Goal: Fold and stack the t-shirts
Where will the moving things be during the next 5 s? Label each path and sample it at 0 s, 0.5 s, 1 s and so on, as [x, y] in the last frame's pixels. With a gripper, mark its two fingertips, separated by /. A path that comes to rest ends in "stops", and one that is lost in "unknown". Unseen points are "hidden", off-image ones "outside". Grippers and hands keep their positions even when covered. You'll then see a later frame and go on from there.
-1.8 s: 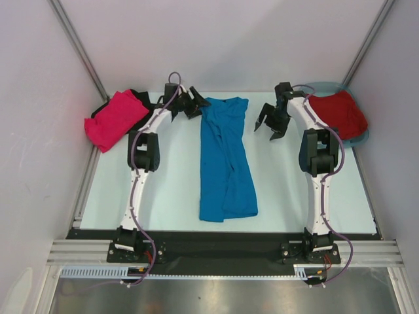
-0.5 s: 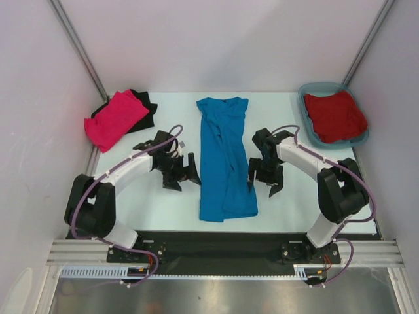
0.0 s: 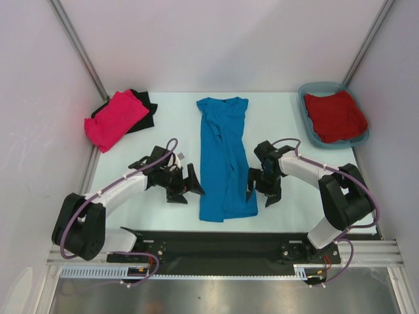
robot's left gripper: [188, 202]/[204, 194] [195, 208]/[211, 201] [207, 216]/[217, 212] [207, 218]/[211, 217] [206, 219]/[210, 218] [205, 220]/[210, 218] [208, 219]/[209, 219] [208, 219]/[208, 219] [211, 215]/[211, 215] [212, 216]/[212, 216] [200, 230]/[206, 226]
robot's right gripper: [247, 200]/[265, 205] [245, 201]/[259, 205] [254, 210]/[258, 211] [267, 216]/[270, 217] [257, 203]/[266, 205] [254, 205]/[261, 206] [255, 208]/[255, 208] [264, 219]/[271, 220] [256, 192]/[268, 192] [253, 195]/[265, 195] [244, 195]/[255, 195]

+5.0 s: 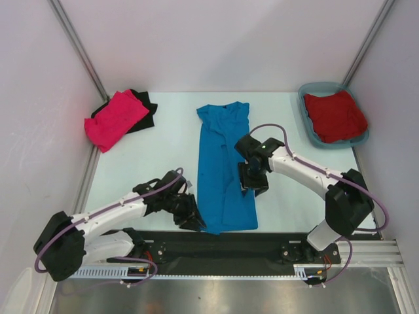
robot's left gripper: [200, 230]/[206, 226] [193, 222]/[211, 213] [184, 202]/[203, 194] [181, 198]/[200, 190] [182, 199]/[201, 191] [184, 200]/[203, 192] [184, 202]/[203, 194] [185, 202]/[205, 194] [186, 203]/[206, 195] [186, 204]/[206, 197] [180, 204]/[200, 196]
robot's right gripper: [244, 195]/[255, 195] [232, 197]/[241, 196] [227, 194]/[236, 192] [223, 173]/[229, 172] [231, 171]/[238, 169] [233, 172]/[239, 171] [236, 172]/[236, 172] [230, 173]/[230, 173] [220, 174]/[230, 172] [237, 173]/[257, 170] [237, 199]/[251, 197]

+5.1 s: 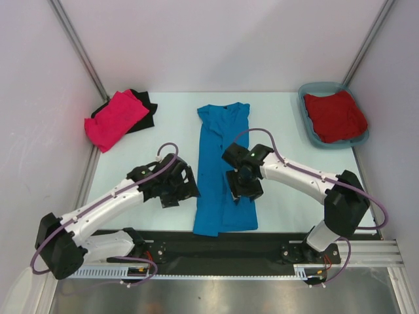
robot's left gripper: [178, 203]/[199, 195] [175, 201]/[194, 190] [174, 202]/[193, 192] [173, 203]/[193, 193] [173, 205]/[192, 195] [175, 206]/[194, 196] [175, 207]/[194, 197] [173, 205]/[192, 195] [172, 206]/[191, 195] stops
robot's right gripper: [236, 203]/[250, 200] [230, 214]/[242, 210] [222, 221]/[233, 216] [223, 221]/[229, 218] [228, 220]/[231, 219] [237, 225]/[237, 225] [227, 229]/[240, 221] [218, 222]/[227, 218] [220, 227]/[226, 226] [213, 227]/[218, 228] [215, 228]/[219, 228]

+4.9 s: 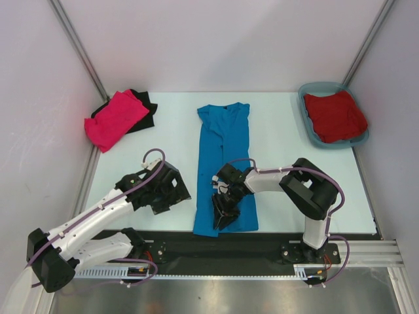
robot's left gripper: [169, 207]/[189, 196] [169, 207]/[189, 196] [169, 207]/[189, 197] [169, 207]/[189, 197] [170, 207]/[190, 196] [172, 206]/[191, 195] [172, 206]/[192, 195] [172, 206]/[192, 195] [181, 202]/[202, 194] [199, 197]/[217, 193] [211, 217]/[224, 213]
robot's right gripper: [214, 228]/[219, 228] [217, 228]/[219, 228] [214, 227]/[219, 228] [214, 229]/[216, 229] [215, 228]/[215, 228] [218, 224]/[218, 224] [223, 228]/[223, 228] [222, 230]/[232, 227] [237, 197]/[249, 195] [245, 195]/[255, 194] [250, 194]/[261, 193]

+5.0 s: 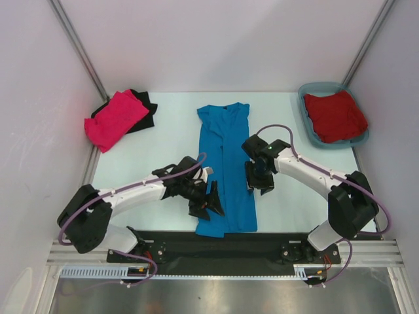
robot's left gripper: [211, 219]/[224, 215] [219, 220]/[230, 216] [221, 221]/[228, 219] [224, 221]/[234, 218] [229, 221]/[235, 219] [233, 220]/[233, 220] [227, 219]/[233, 217] [217, 213]/[223, 211] [175, 171]/[189, 164] [188, 129]/[203, 122] [203, 109]/[214, 102]
robot's right gripper: [250, 193]/[261, 193] [252, 193]/[262, 193] [255, 198]/[265, 199] [255, 202]/[265, 203] [256, 205]/[267, 205] [257, 206]/[267, 206] [256, 207]/[266, 207] [253, 203]/[263, 204] [242, 170]/[253, 172] [235, 123]/[245, 126] [251, 117]/[260, 124]

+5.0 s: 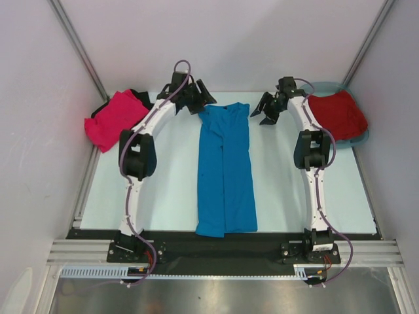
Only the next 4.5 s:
blue t-shirt: [225, 170] [225, 170] [225, 170] [227, 169] [230, 166] [230, 166] [230, 166] [230, 166] [229, 165] [227, 161]
robot's left gripper: [205, 109]/[215, 102] [197, 108]/[206, 100] [199, 109]/[206, 100] [201, 108]/[207, 99] [204, 112]/[210, 102] [207, 107]/[210, 99] [210, 105]/[211, 101] [215, 106]/[215, 106] [208, 103]/[208, 103] [193, 90]/[204, 81]
robot's right gripper: [251, 117]/[260, 124] [245, 111]/[250, 119] [245, 118]/[246, 119] [255, 116]/[255, 116] [256, 104]/[263, 115] [241, 100]/[250, 109] [245, 103]/[256, 110] [245, 104]/[257, 112] stops

